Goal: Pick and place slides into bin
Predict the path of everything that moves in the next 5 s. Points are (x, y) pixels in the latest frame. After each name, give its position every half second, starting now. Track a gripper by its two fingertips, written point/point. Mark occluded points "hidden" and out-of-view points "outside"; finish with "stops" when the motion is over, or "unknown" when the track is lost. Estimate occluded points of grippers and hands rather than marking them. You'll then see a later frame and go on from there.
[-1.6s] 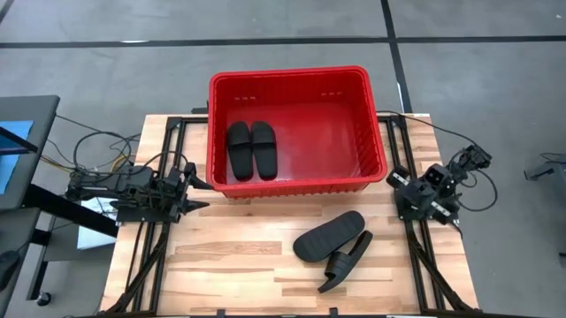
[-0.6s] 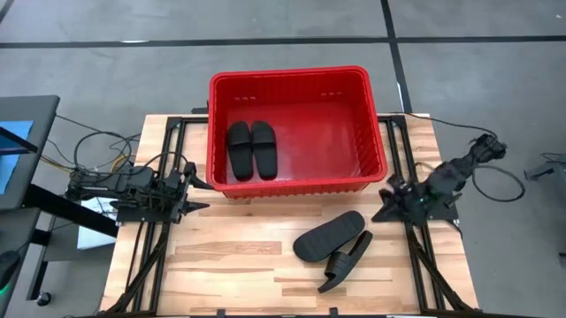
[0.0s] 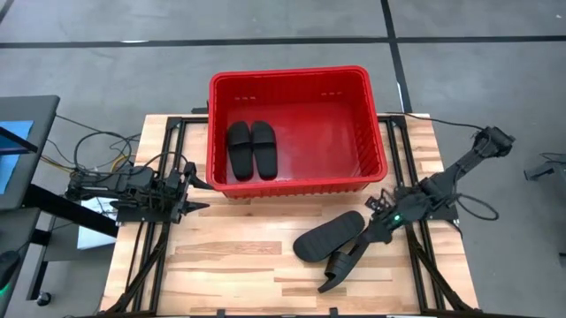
black slide sandal: (344, 262) (344, 262) (343, 262) (341, 261) (354, 271) (360, 275) (360, 275) (360, 275) (358, 278) (360, 266) (358, 225)
robot's right gripper: (356, 244)/(356, 241) (342, 261)/(343, 258) (338, 256)/(340, 254) (334, 252)/(336, 250) (341, 249)/(343, 246) (362, 269)/(365, 266) (361, 277)/(365, 273) (356, 284)/(357, 282) (353, 288)/(353, 288) (362, 277)/(362, 277) (357, 222)/(357, 222)

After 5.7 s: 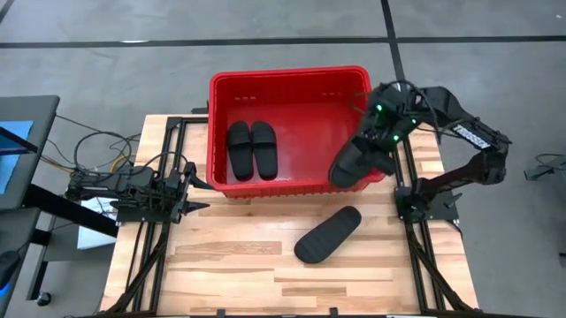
black slide sandal: (356, 157) (342, 135) (340, 129) (338, 136) (337, 139) (338, 140) (339, 141) (338, 142) (336, 144) stops
robot's right gripper: (358, 164)/(358, 164) (345, 141)/(345, 141) (339, 134)/(339, 134) (336, 142)/(336, 142) (337, 145)/(337, 145) (337, 146)/(337, 146) (336, 147)/(336, 147) (334, 147)/(334, 145) (333, 149)/(334, 143) (336, 142)/(337, 134) (336, 120)/(338, 112)

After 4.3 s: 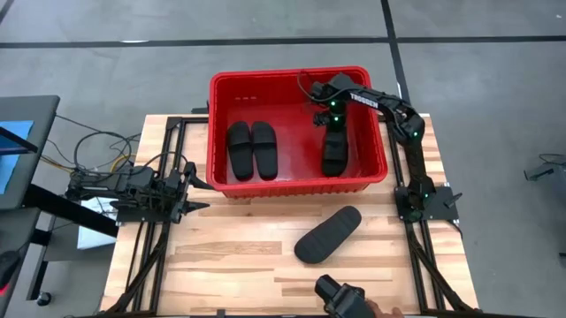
robot's right gripper: (335, 147)/(336, 139) (337, 132)/(338, 124) (343, 108)/(346, 100) (363, 130)/(365, 123) (370, 165)/(372, 158) (370, 194)/(375, 189) (364, 220)/(371, 216) (353, 245)/(361, 244) (353, 247)/(361, 246) (356, 230)/(361, 228) (333, 257)/(336, 253)

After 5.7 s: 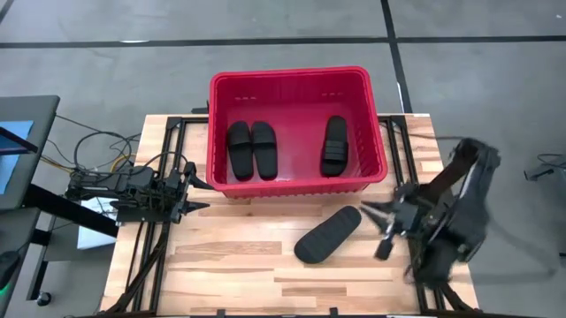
robot's right gripper: (360, 206)/(362, 203) (411, 193)/(410, 191) (416, 197)/(416, 197) (404, 211)/(404, 211) (384, 227)/(384, 226) (376, 223)/(375, 218) (376, 229)/(374, 223) (376, 246)/(373, 239) (369, 252)/(367, 245) (354, 252)/(354, 245) (343, 254)/(344, 247)

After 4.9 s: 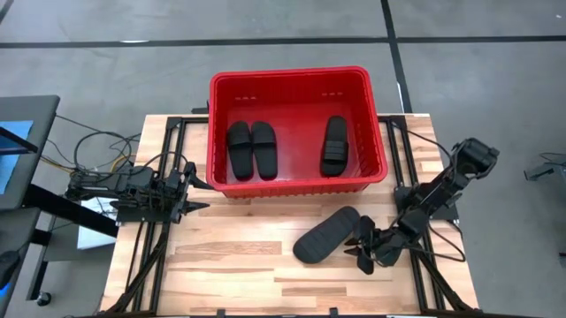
robot's right gripper: (344, 252)/(344, 246) (342, 254)/(342, 248) (341, 260)/(341, 254) (346, 254)/(348, 249) (358, 275)/(356, 267) (363, 244)/(361, 236) (355, 228)/(353, 220) (353, 227)/(359, 218) (352, 229)/(363, 226) (341, 231)/(353, 231) (342, 228)/(355, 228)

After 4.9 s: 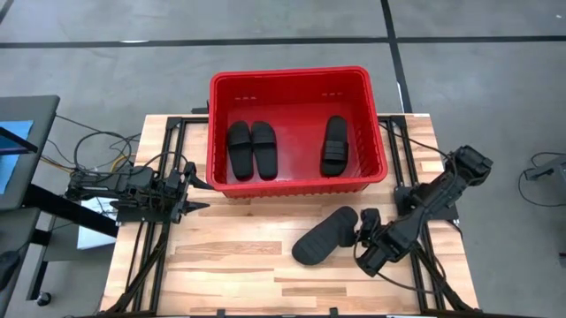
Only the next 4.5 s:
robot's right gripper: (343, 232)/(356, 231) (339, 232)/(350, 233) (335, 234)/(345, 235) (339, 237)/(350, 237) (333, 241)/(342, 242) (315, 250)/(319, 245) (323, 260)/(321, 243) (293, 276)/(294, 261) (286, 273)/(290, 264) (297, 295)/(302, 291)

